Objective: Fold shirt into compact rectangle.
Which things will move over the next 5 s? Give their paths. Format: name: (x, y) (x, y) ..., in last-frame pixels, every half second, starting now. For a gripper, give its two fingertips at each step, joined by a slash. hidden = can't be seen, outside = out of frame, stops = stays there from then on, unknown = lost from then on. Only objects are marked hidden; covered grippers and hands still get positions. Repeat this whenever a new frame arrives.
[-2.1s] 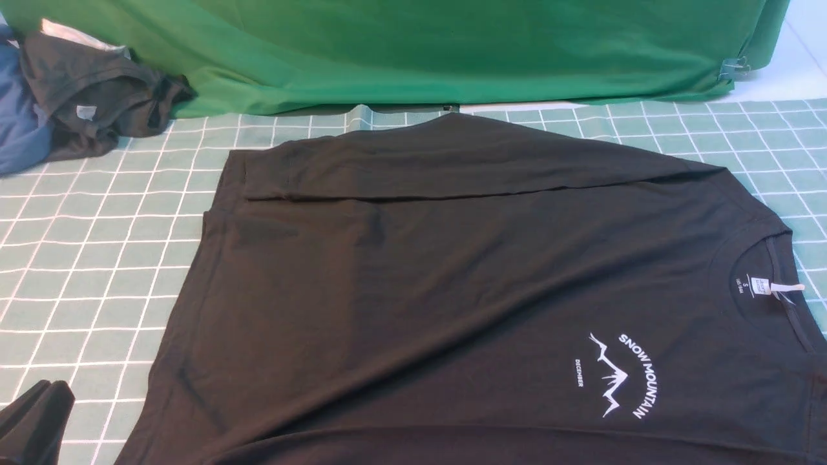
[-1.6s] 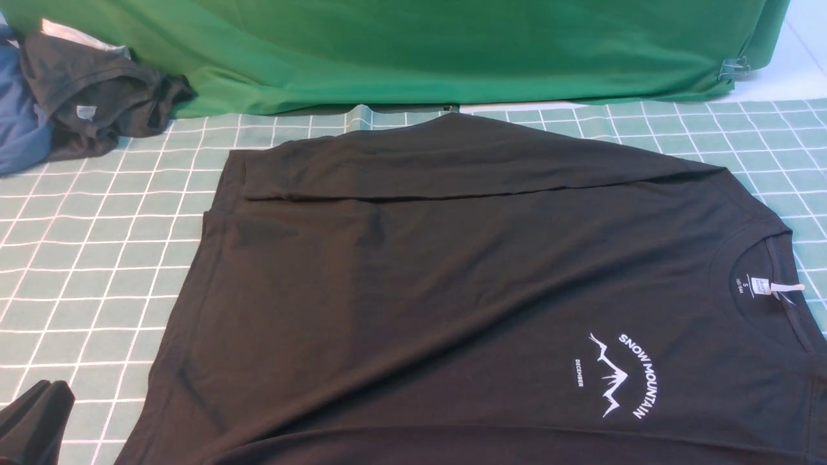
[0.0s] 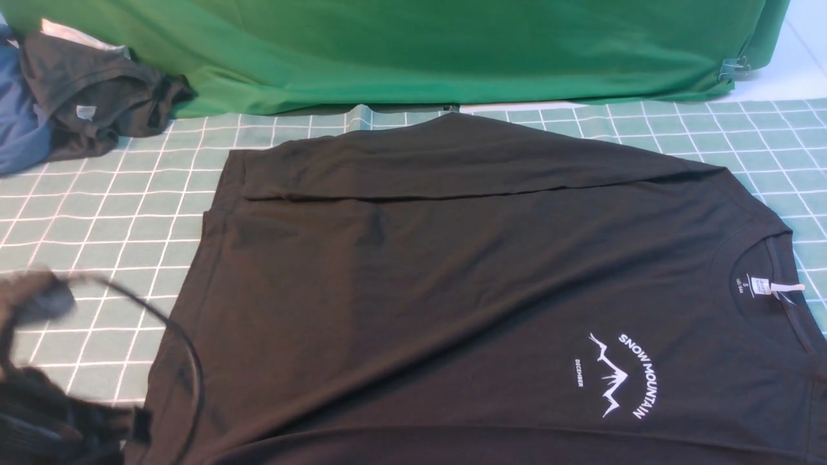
robot's left gripper: (108, 454)/(108, 453) outside outside outside outside outside outside outside outside outside (151, 380)/(152, 380)
robot's right gripper: outside (793, 224)/(795, 223) (738, 235)/(740, 234) (736, 229)/(738, 228) stops

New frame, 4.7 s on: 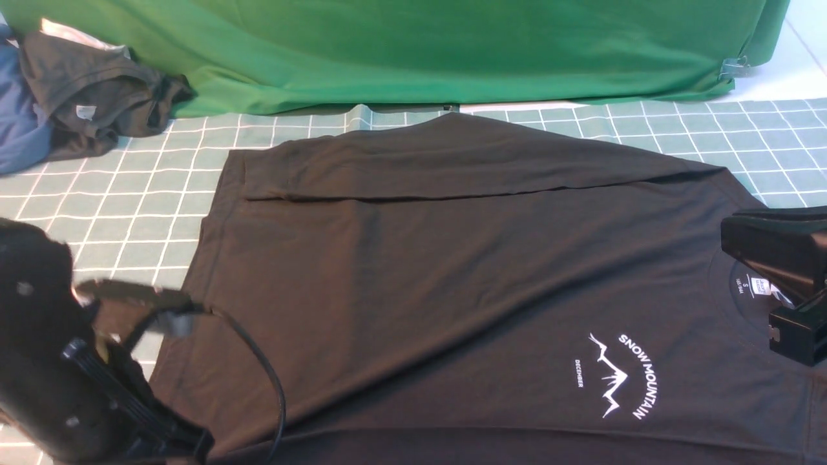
dark long-sleeve shirt: (472, 316) (472, 316) (472, 316) (472, 316) (471, 316) (470, 312) (468, 309) (467, 305) stops
robot's left gripper: outside (160, 351)/(161, 351) (125, 464)/outside (133, 442)/(197, 460) outside outside (187, 357)/(190, 358) (204, 211)/(206, 212) (223, 223)/(225, 224) (232, 207)/(235, 207) (197, 179)/(242, 184)
robot's right gripper: (733, 231)/(738, 228) (731, 230)/(737, 227) (730, 232)/(736, 228) (729, 231)/(736, 227) (728, 231)/(736, 226) (727, 231)/(737, 226) (717, 253)/(727, 247) (712, 239)/(723, 233) stops

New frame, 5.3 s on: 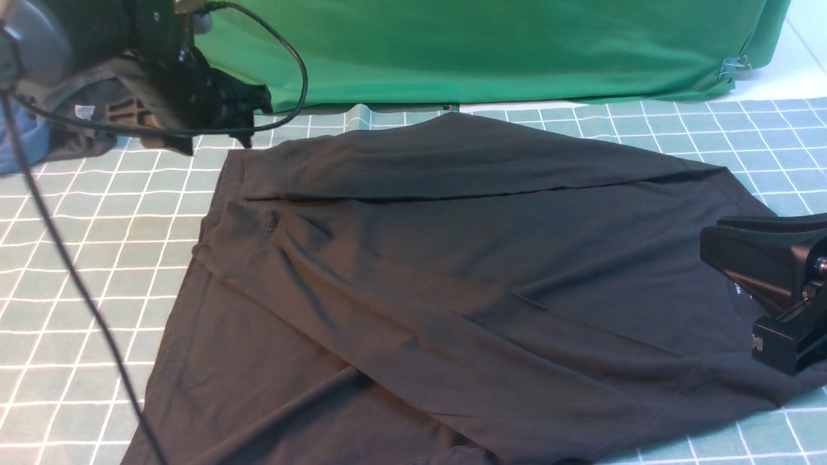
dark long-sleeve shirt: (463, 301) (463, 301) (463, 301) (460, 303) (458, 305) (457, 309) (456, 312) stops
robot's left gripper: (201, 147)/(248, 142) (240, 191)/(277, 185) (263, 189)/(267, 189) (254, 148)/(255, 147) (220, 140)/(222, 140) (189, 316)/(191, 316) (180, 369)/(191, 367) (75, 457)/(159, 449) outside outside outside
robot's right gripper: (711, 240)/(722, 234) (712, 246)/(723, 240) (713, 247)/(723, 241) (713, 248)/(723, 242) (776, 205)/(780, 203) outside outside outside outside (822, 326)/(825, 326) (688, 430)/(712, 405)

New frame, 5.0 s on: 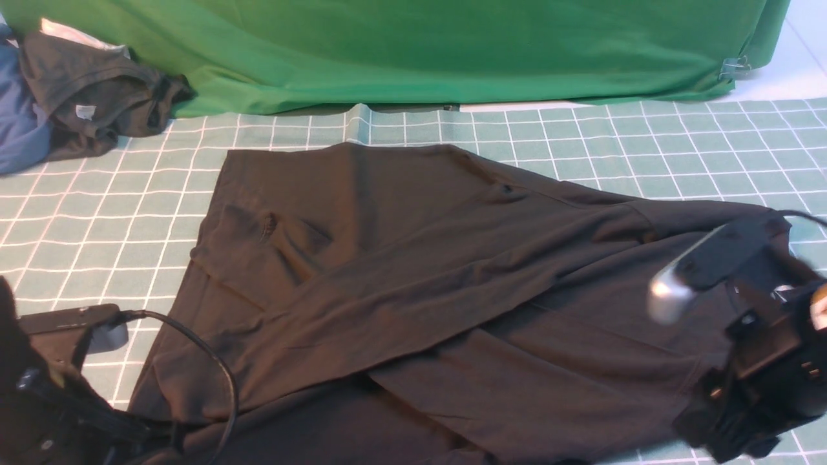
dark long-sleeve shirt: (454, 315) (450, 318) (450, 318) (450, 318) (452, 296) (451, 260) (457, 238) (464, 232) (463, 231) (463, 230) (460, 223)
robot's left gripper: outside outside outside outside (126, 395)/(127, 395) (174, 199)/(176, 198) (196, 127)/(197, 126) (207, 111)/(208, 111) (207, 118)/(208, 117) (209, 116)/(210, 115) (220, 114)/(221, 113)
robot's right gripper: (688, 430)/(712, 405) (642, 448)/(666, 398) (633, 458)/(656, 409) (627, 444)/(646, 405) (648, 401)/(649, 398) (666, 255)/(668, 252) (629, 206)/(630, 204) (588, 137)/(615, 119) (486, 205)/(487, 204) (462, 209)/(463, 208) (492, 124)/(494, 124)

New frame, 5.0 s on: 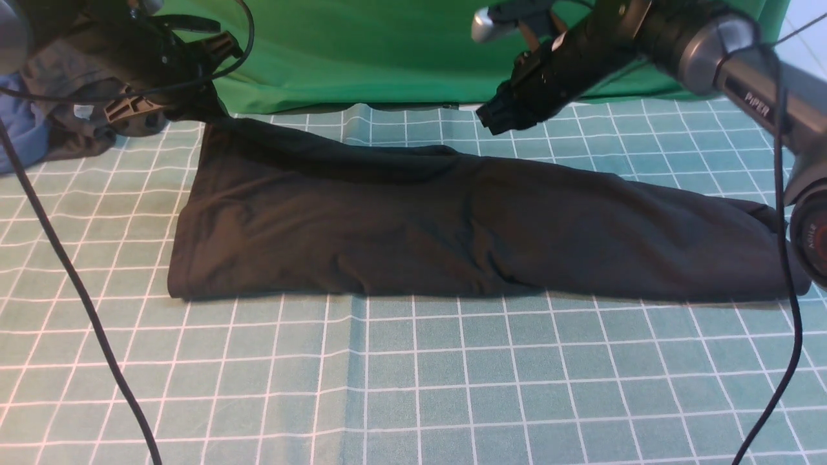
dark long-sleeve shirt: (460, 223) (464, 227) (465, 227) (465, 227) (466, 228) (470, 230) (470, 232) (465, 245) (441, 307) (419, 362) (416, 369)
robot's left gripper: (220, 114)/(221, 113) (181, 115)/(216, 99) (210, 227)/(212, 227) (179, 246)/(223, 245) (194, 286)/(236, 285) (194, 258)/(199, 258) (190, 242)/(195, 242) (190, 240)/(195, 240) (103, 346)/(109, 345) (73, 418)/(87, 414) (47, 369)/(120, 356)
robot's right gripper: (492, 124)/(494, 124) (546, 110)/(548, 109) outside (702, 72)/(704, 71) (718, 60)/(719, 59) outside (778, 244)/outside (762, 285)/(769, 285) outside outside (796, 328)/outside

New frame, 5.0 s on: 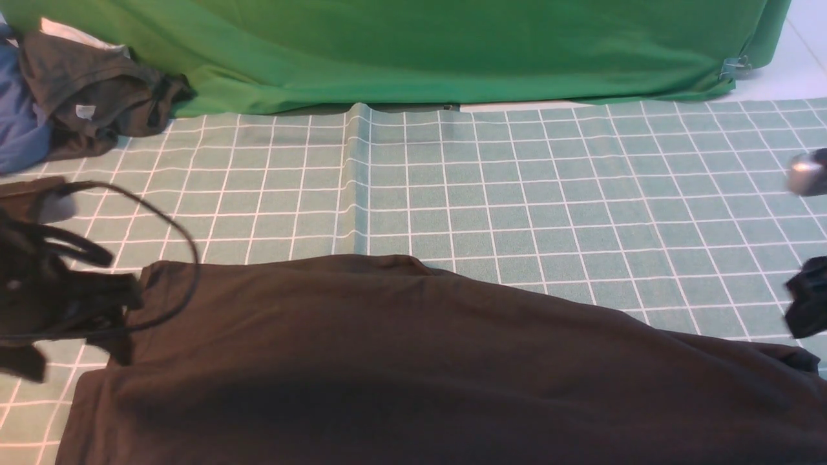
robot's left gripper: (47, 369)/(120, 356) (200, 386)/(203, 386) (205, 377)/(206, 377) (206, 375)/(207, 375) (207, 374)/(208, 374) (207, 375)/(208, 375) (206, 375)/(208, 375) (249, 355)/(250, 355) (316, 237)/(321, 238) (395, 254)/(432, 270) (414, 266)/(449, 289)
robot's right gripper: (796, 328)/outside (735, 364)/(764, 353) (771, 348)/(774, 347) (748, 319)/(760, 315) (728, 371)/(751, 362) (768, 333)/(771, 332) (763, 314)/(788, 303) (726, 298)/(729, 297) (704, 292)/(706, 291) stops

